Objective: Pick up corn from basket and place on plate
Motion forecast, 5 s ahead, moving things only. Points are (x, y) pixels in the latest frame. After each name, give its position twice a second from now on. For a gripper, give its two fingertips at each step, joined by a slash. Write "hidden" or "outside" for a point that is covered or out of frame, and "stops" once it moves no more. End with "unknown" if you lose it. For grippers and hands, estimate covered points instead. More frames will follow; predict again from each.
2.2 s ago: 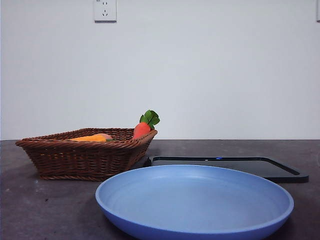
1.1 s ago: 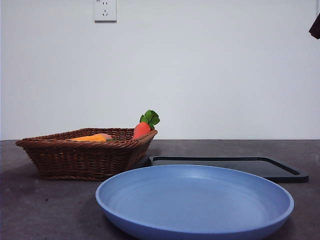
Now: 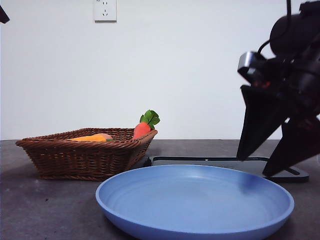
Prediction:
blue plate: (194, 203) (195, 203) (197, 195) (220, 127) (227, 77) (228, 74) (226, 107) (221, 129) (220, 135) (224, 134) (228, 132)
orange corn cob: (84, 145) (84, 145) (84, 145) (84, 145) (84, 145) (84, 145) (92, 98) (139, 79) (192, 107) (213, 124) (231, 127)
left gripper: (7, 22)/(0, 45) (7, 22)/(0, 45) (28, 29)/(1, 54) (68, 69)/(38, 89) (98, 117)/(71, 118) (95, 146)/(74, 145) (109, 99)/(85, 95) (163, 77)/(131, 74) (222, 106)/(183, 101) (227, 80)/(191, 86) (219, 17)/(190, 43)
right gripper: (240, 159)/(266, 175) (255, 196)/(267, 192) (255, 176)/(267, 173) (281, 108)/(292, 108) (290, 67)/(301, 69) (291, 64)/(302, 67) (285, 95)/(295, 96) (279, 121)/(287, 121) (276, 129)/(284, 130) (281, 127)/(289, 128) (283, 127)/(290, 129)

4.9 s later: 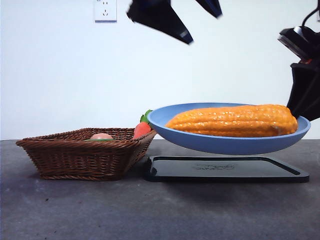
blue plate: (229, 128) (226, 142) (219, 157) (219, 160) stops
orange corn cob: (233, 122) (226, 139) (218, 154) stops
left gripper: (219, 17)/(190, 43) outside outside outside outside outside (165, 0)/(138, 10) outside outside outside outside
right gripper: (287, 121)/(294, 124) (273, 140)/(279, 143) (262, 156)/(268, 158) (261, 136)/(277, 150) (275, 72)/(293, 86) (285, 28)/(303, 46) (298, 51)/(317, 74) (286, 46)/(292, 52) (275, 37)/(279, 39) (271, 32)/(274, 35) (270, 31)/(274, 34)

